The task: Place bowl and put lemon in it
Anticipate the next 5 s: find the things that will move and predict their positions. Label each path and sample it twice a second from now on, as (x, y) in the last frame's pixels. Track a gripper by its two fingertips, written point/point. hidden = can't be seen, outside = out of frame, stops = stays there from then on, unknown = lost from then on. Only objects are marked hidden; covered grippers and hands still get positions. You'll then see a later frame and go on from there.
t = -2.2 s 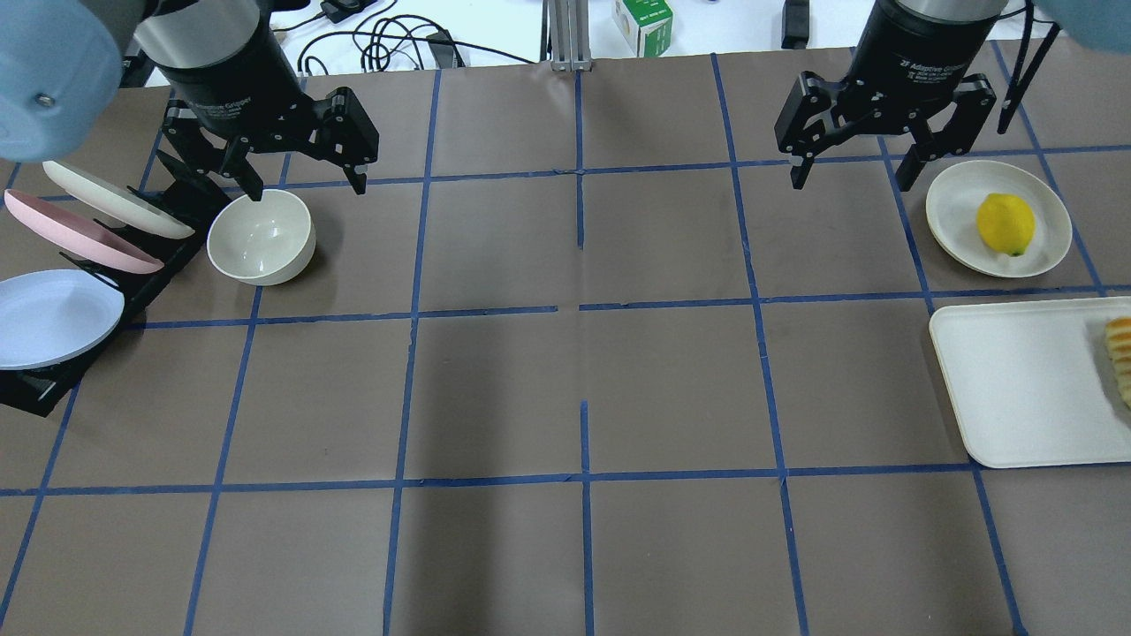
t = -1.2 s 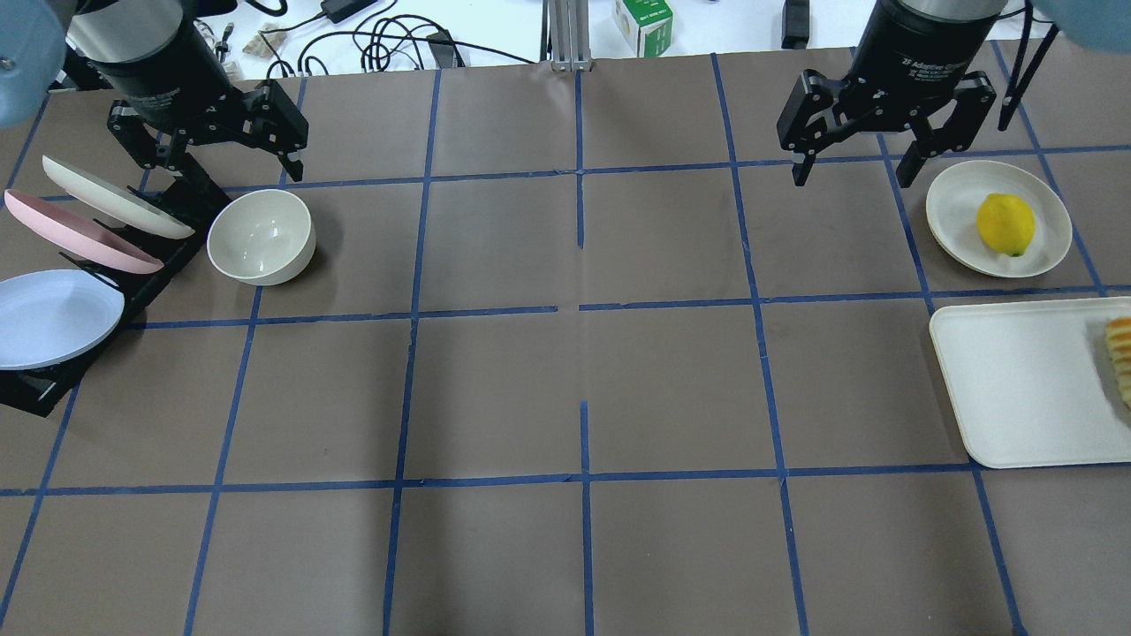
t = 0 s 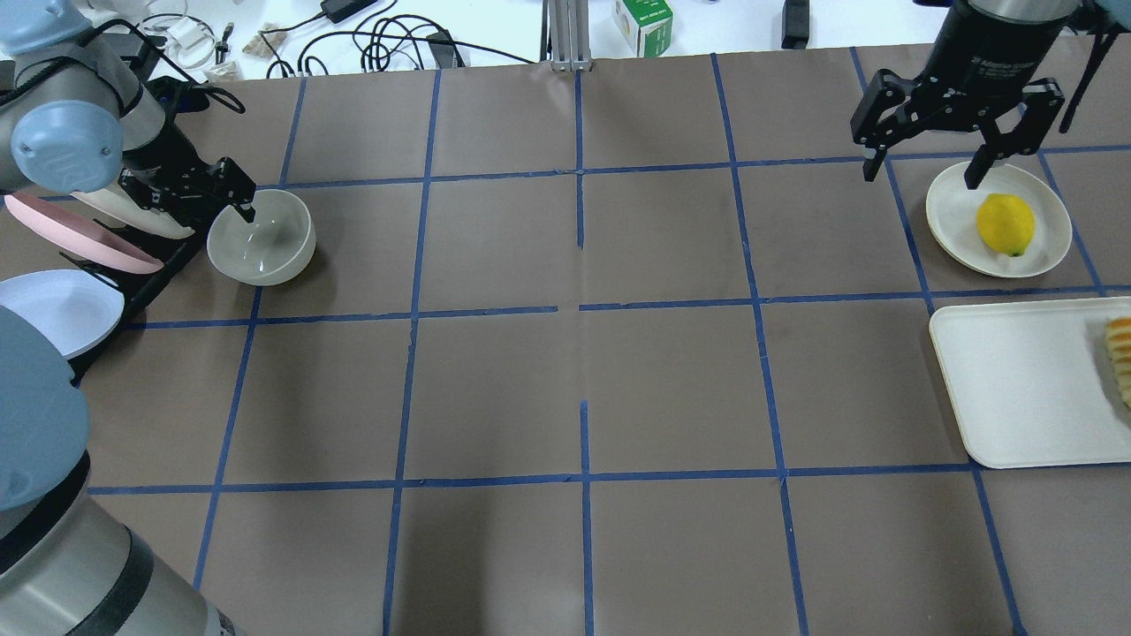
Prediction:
white bowl: (262, 237) (262, 237) (262, 237) (270, 235) (284, 234) (286, 223) (348, 217) (472, 229) (569, 249) (573, 267) (571, 272)
yellow lemon: (1004, 223) (1004, 223) (1004, 223) (1004, 223) (1004, 223) (1004, 223) (1007, 222) (1013, 220) (1027, 211) (992, 186) (909, 169)
robot's left gripper: (191, 221)/(250, 217) (204, 235)/(261, 230) (213, 249)/(269, 243) (222, 250)/(266, 246) (243, 245)/(245, 245) (236, 234)/(236, 234) (286, 211)/(286, 211) (437, 211)/(437, 211) (520, 261)/(520, 261) (521, 280)/(523, 280) (473, 242)/(518, 236)
robot's right gripper: (872, 175)/(965, 182) (936, 153)/(1025, 149) (992, 157)/(1072, 147) (1003, 175)/(1071, 159) (999, 194)/(1060, 183) (987, 203)/(1045, 193) (978, 215)/(1035, 207) (982, 220)/(1025, 215) (1002, 207)/(1043, 203) (982, 177)/(1029, 174) (884, 160)/(936, 161)

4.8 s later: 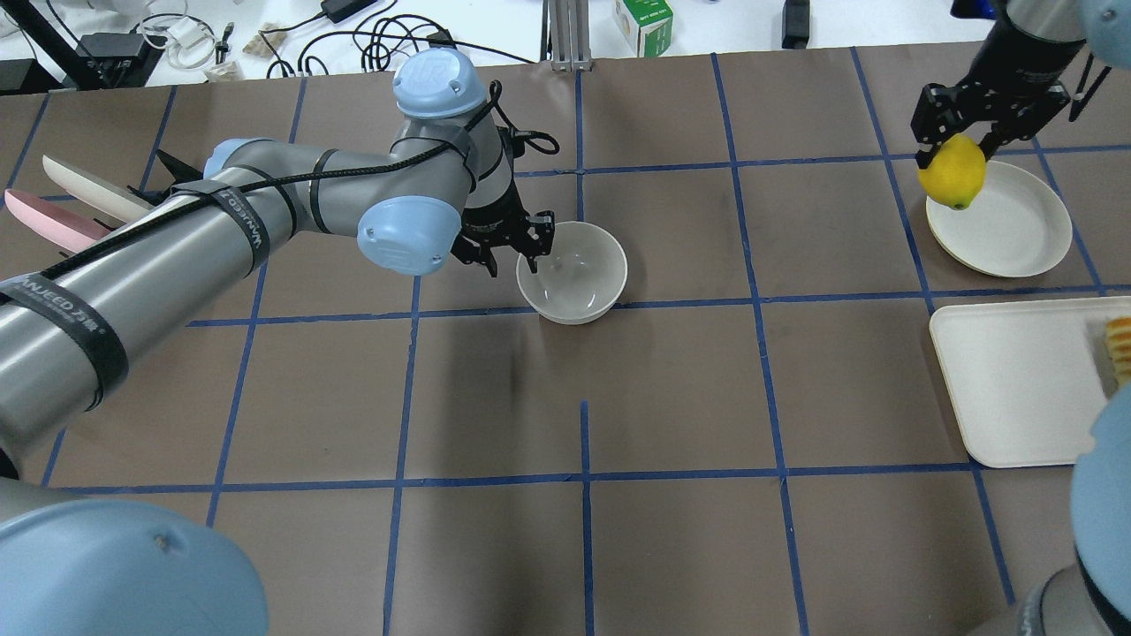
yellow lemon: (953, 171) (824, 170) (685, 193) (592, 225) (579, 251) (570, 268) (567, 274) stops
robot's left gripper: (504, 270)/(524, 268) (376, 180)/(449, 172) (263, 161)/(349, 156) (252, 176)/(340, 172) stops
robot's right gripper: (922, 164)/(972, 164) (792, 161)/(844, 164) (660, 184)/(710, 190) (568, 217)/(614, 222) (560, 243)/(603, 248) (551, 263)/(593, 267) (548, 268)/(591, 271) (550, 245)/(614, 250) (625, 177)/(699, 189) (708, 152)/(793, 172) (773, 149)/(865, 168)

